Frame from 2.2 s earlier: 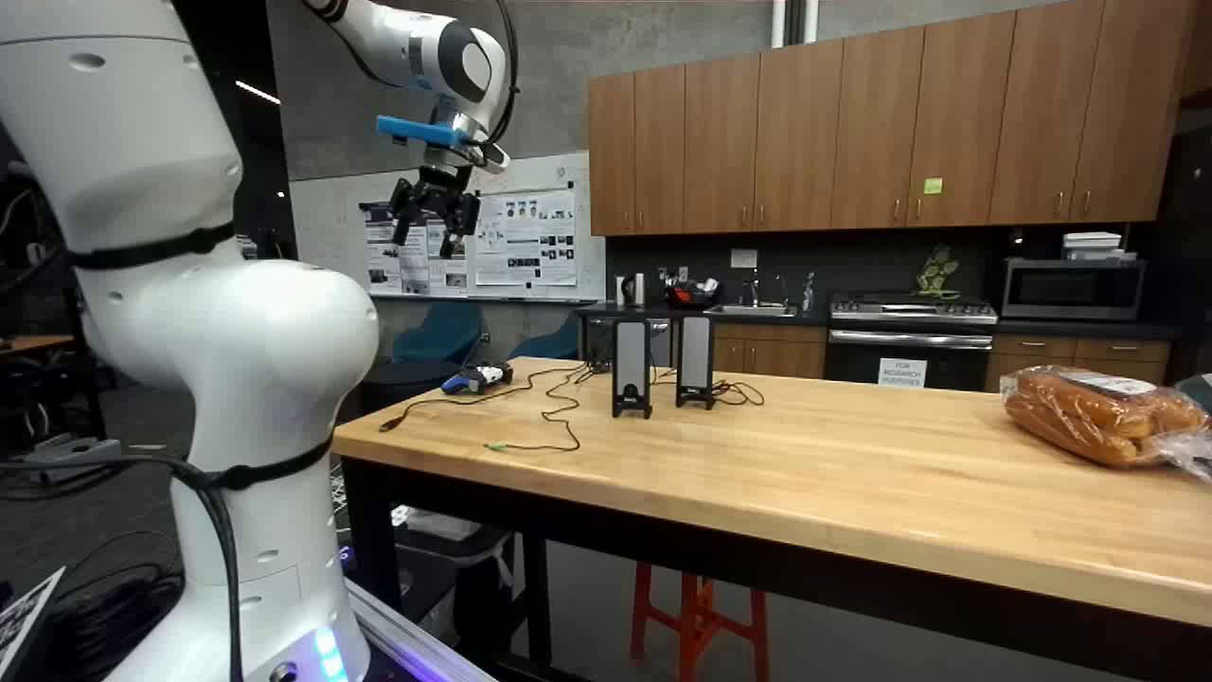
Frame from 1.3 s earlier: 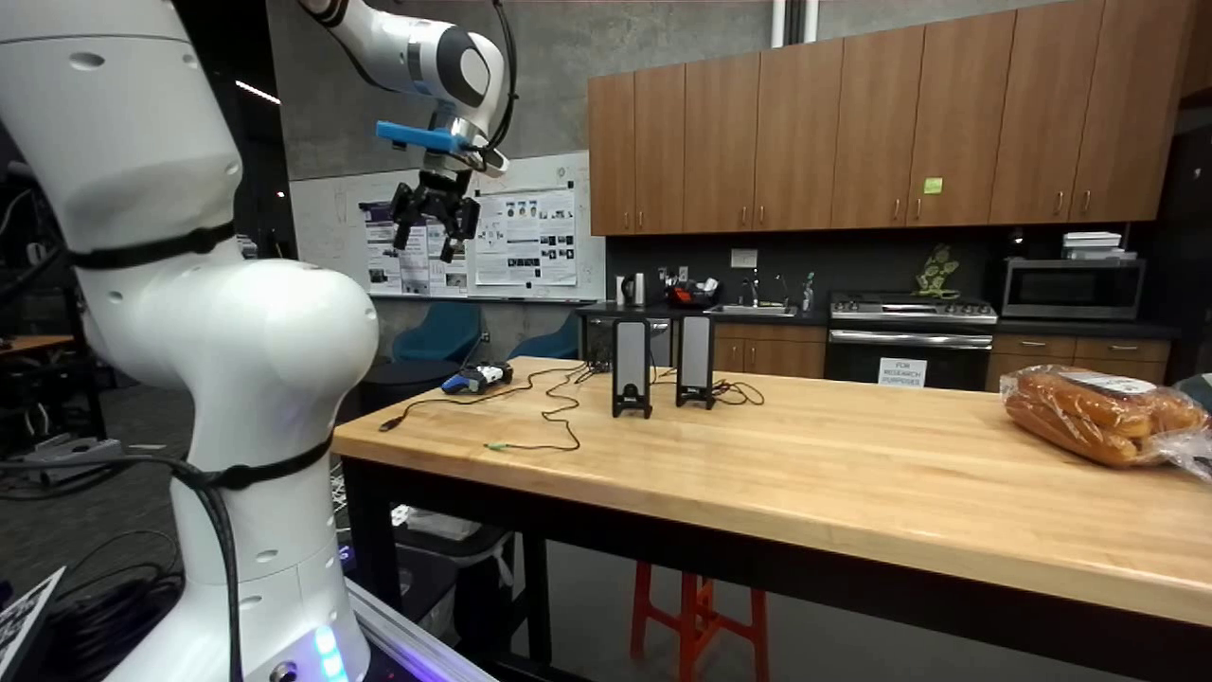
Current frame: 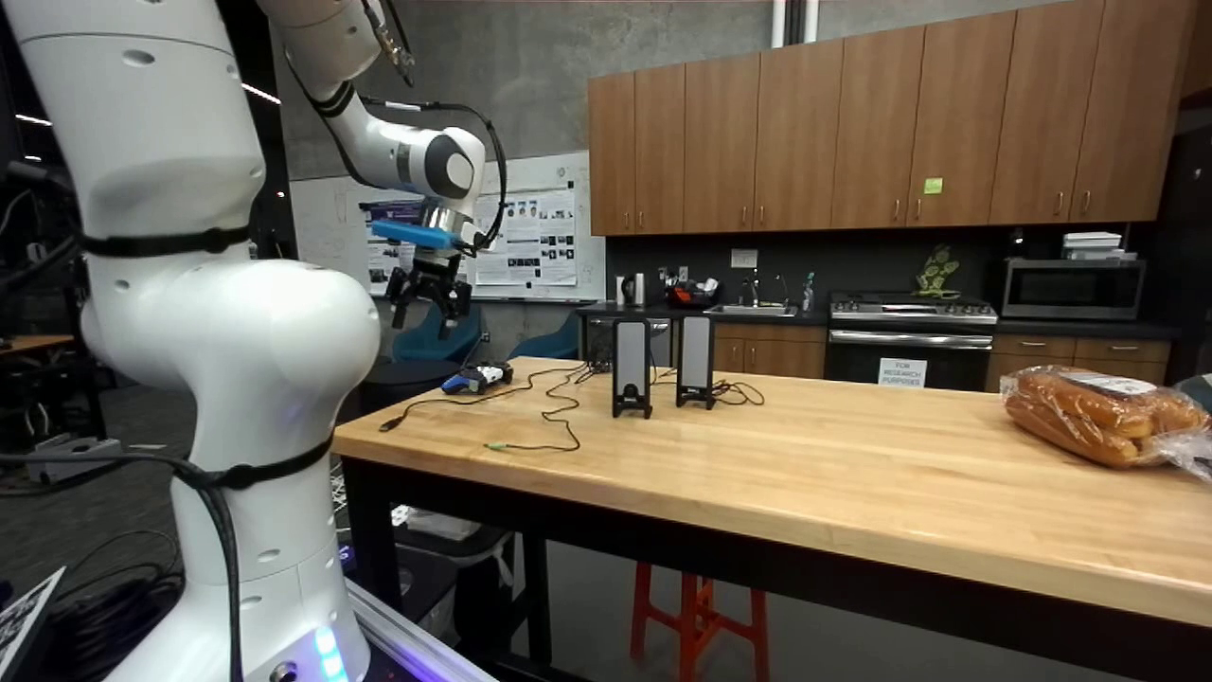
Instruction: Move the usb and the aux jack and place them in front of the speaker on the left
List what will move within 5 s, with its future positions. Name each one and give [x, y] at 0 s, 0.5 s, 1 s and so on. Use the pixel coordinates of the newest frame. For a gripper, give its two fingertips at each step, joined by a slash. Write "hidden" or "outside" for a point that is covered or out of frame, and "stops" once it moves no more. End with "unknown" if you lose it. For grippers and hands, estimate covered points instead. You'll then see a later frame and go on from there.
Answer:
black USB plug: [390, 424] [390, 424] [390, 424] [390, 424] [390, 424] [390, 424] [390, 424] [399, 412] [427, 384] [460, 360] [480, 354]
gripper: [441, 340]/[399, 329] [437, 368]/[395, 357] [445, 394]/[402, 384] [430, 409]/[387, 400] [424, 418]/[380, 412] [412, 426]/[371, 420] [400, 426]/[384, 425] [400, 418]/[391, 417] [435, 385]/[426, 385] [468, 363]/[461, 363] [488, 355]/[483, 355]

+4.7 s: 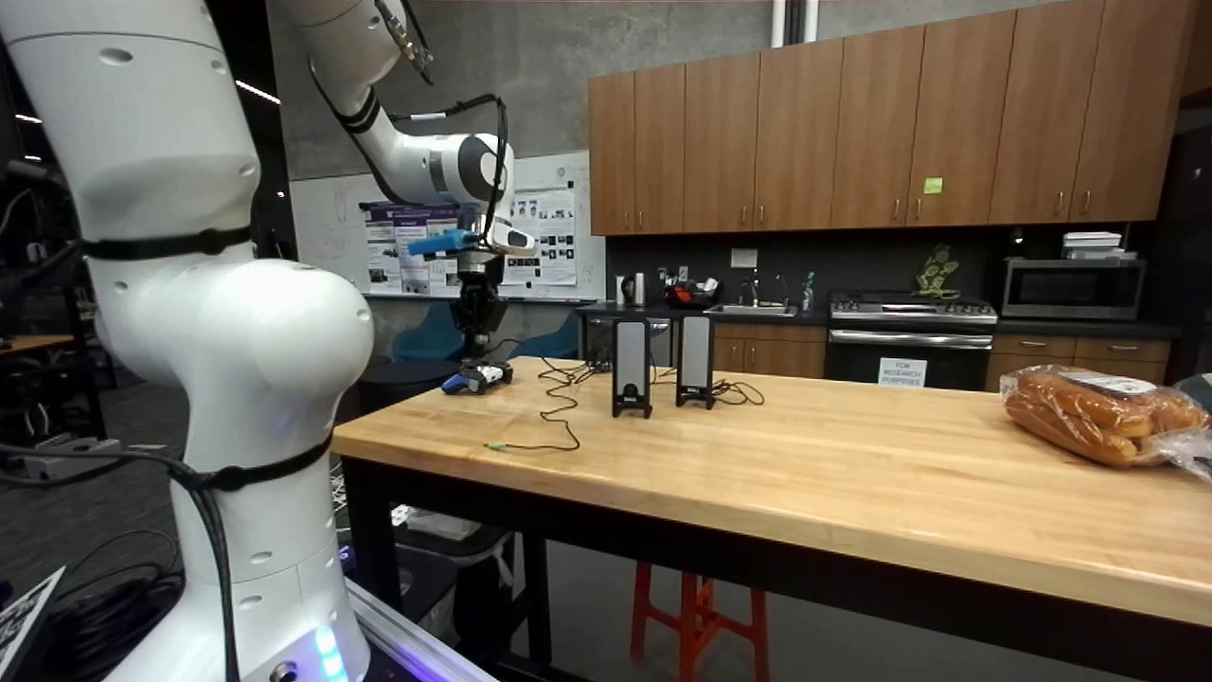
black USB plug: [470, 354] [486, 354] [504, 358] [522, 348] [540, 345] [535, 387] [531, 428] stops
gripper: [476, 359]/[470, 359] [492, 356]/[488, 356] [506, 362]/[502, 362] [524, 352]/[517, 351] [543, 348]/[534, 348] [553, 344]/[544, 343] [566, 340]/[542, 338] [562, 338]/[520, 334] [535, 355]/[493, 348] [522, 372]/[476, 363] [511, 381]/[461, 371]

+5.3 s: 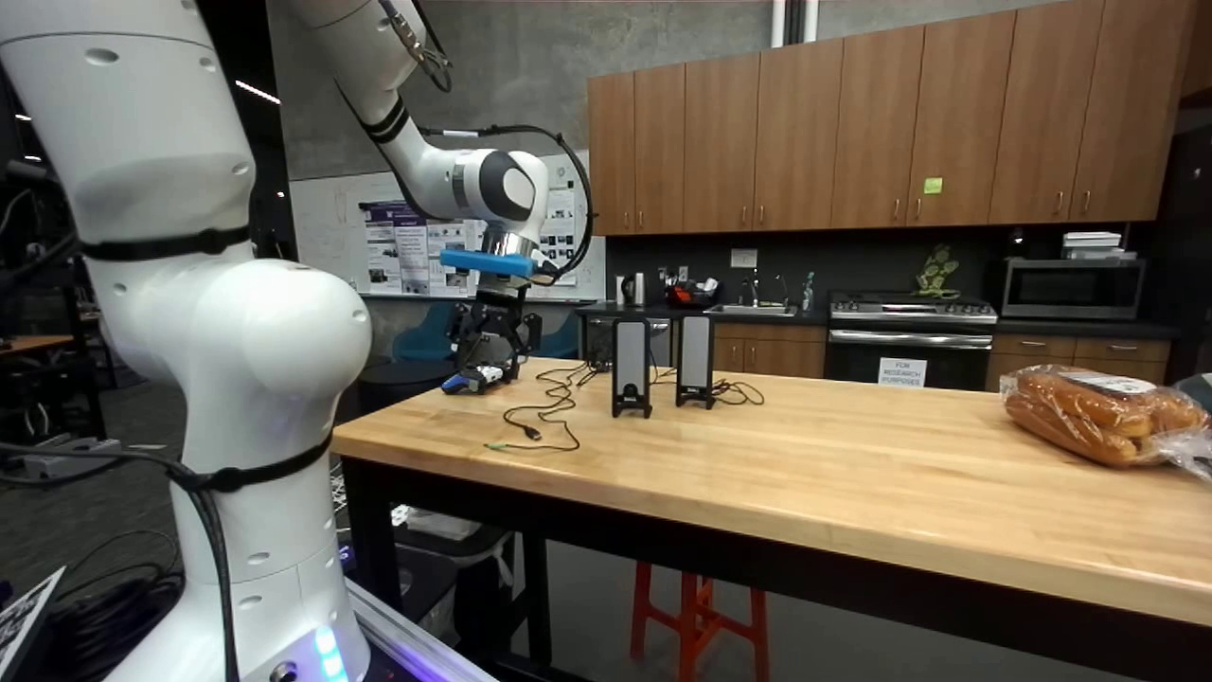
gripper: [510, 380]/[460, 371] [510, 380]/[460, 371] [508, 394]/[457, 384] [516, 402]/[462, 395] [530, 404]/[472, 399] [534, 401]/[480, 399] [533, 401]/[479, 399] [533, 401]/[479, 399] [537, 403]/[484, 402] [536, 418]/[484, 419] [538, 425]/[486, 427]

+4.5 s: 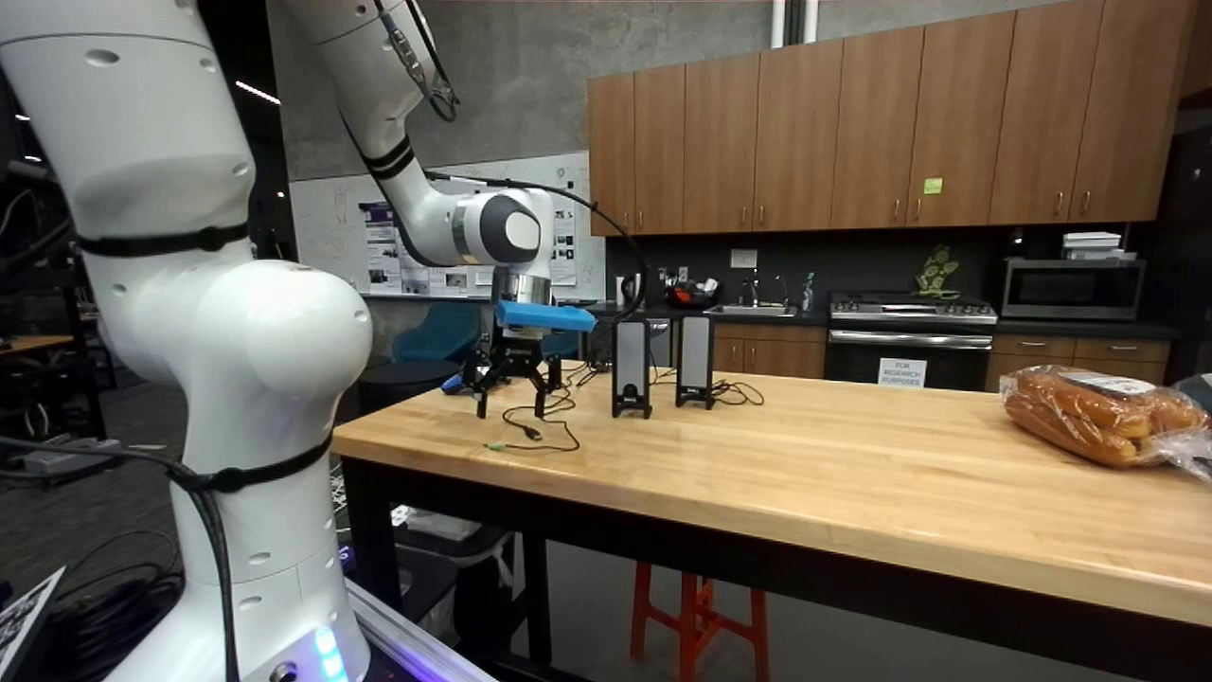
black USB plug: [530, 434] [530, 434] [530, 434] [530, 434] [528, 434] [540, 420] [564, 396] [599, 382] [619, 396] [630, 421] [633, 426]
gripper: [536, 417]/[484, 418] [538, 425]/[486, 426] [539, 433]/[488, 435] [539, 434]/[499, 435] [531, 435]/[520, 436] [532, 430]/[522, 431] [559, 400]/[549, 402] [601, 381]/[591, 383] [635, 377]/[625, 379] [649, 375]/[622, 380] [637, 387]/[588, 395]

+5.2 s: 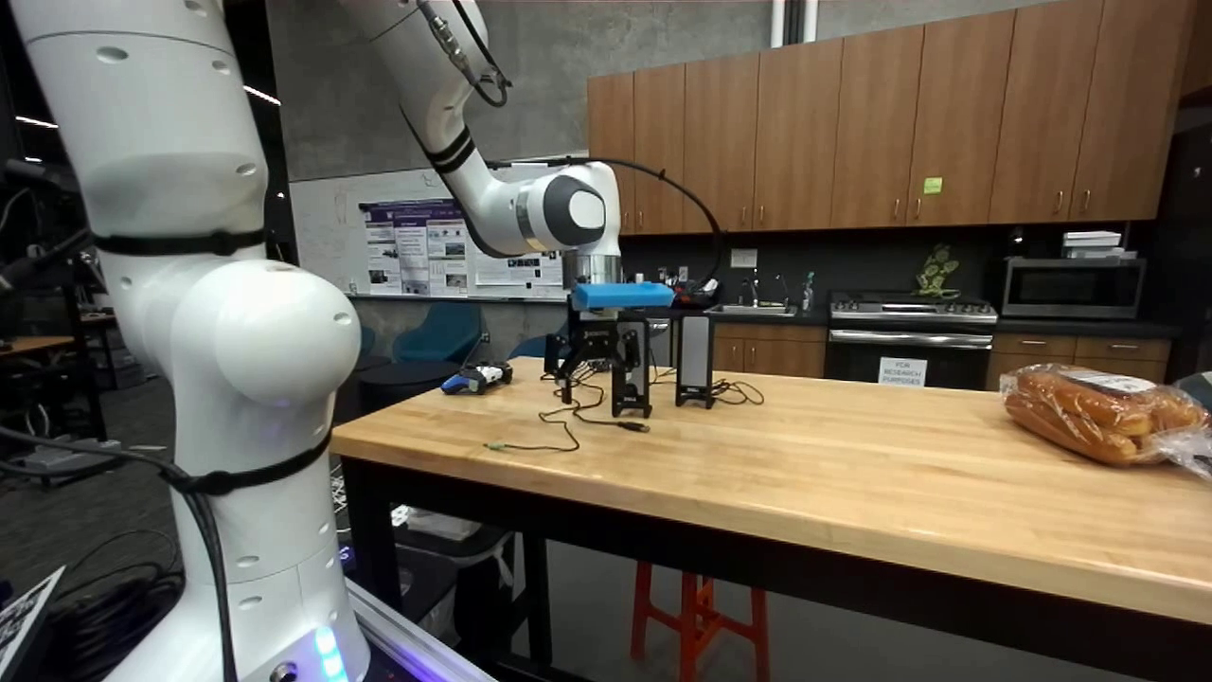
green aux jack: [496, 447] [496, 447] [496, 447] [496, 447] [496, 447] [496, 447] [496, 447] [487, 451] [491, 468] [496, 487] [499, 500]
gripper: [620, 397]/[571, 404] [580, 408]/[538, 416] [544, 423]/[506, 430] [524, 432]/[488, 439] [517, 435]/[484, 441] [515, 436]/[478, 441] [512, 444]/[475, 447] [503, 455]/[480, 457] [500, 451]/[499, 452] [516, 444]/[510, 444] [520, 444]/[492, 447]

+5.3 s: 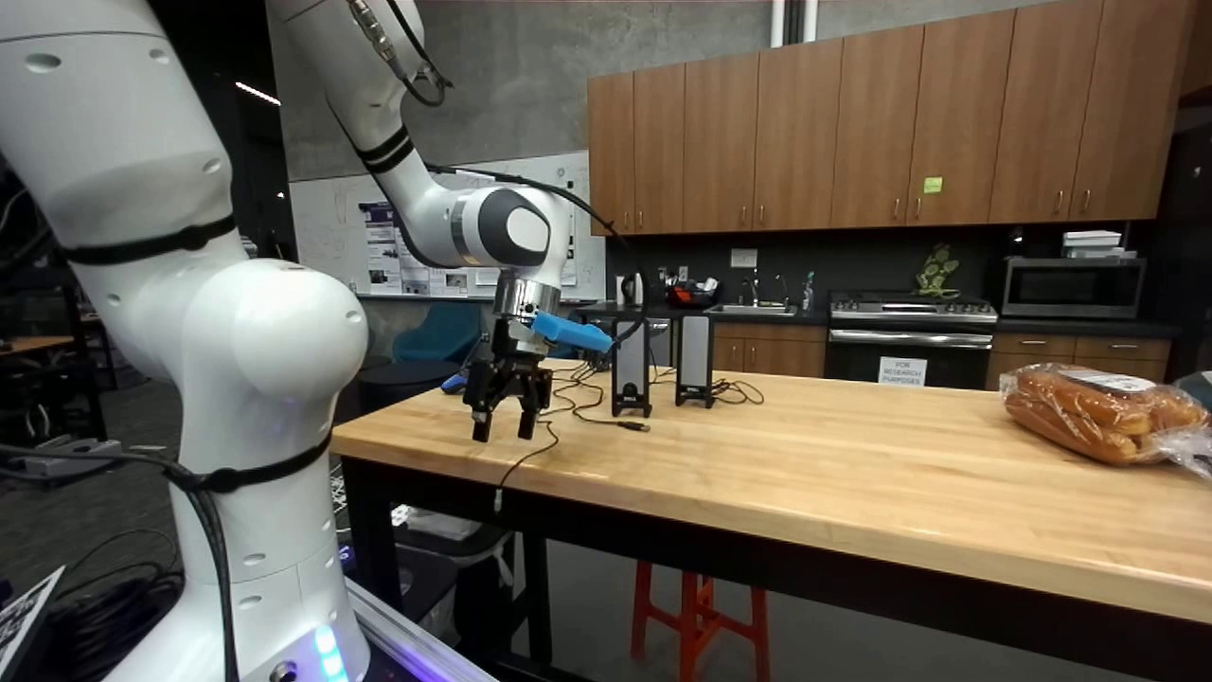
gripper: [522, 441]/[483, 444] [520, 444]/[483, 446] [513, 450]/[481, 450] [518, 447]/[487, 448] [523, 440]/[504, 444] [520, 434]/[514, 441] [521, 435]/[515, 442] [526, 437]/[510, 443] [549, 434]/[515, 442] stops

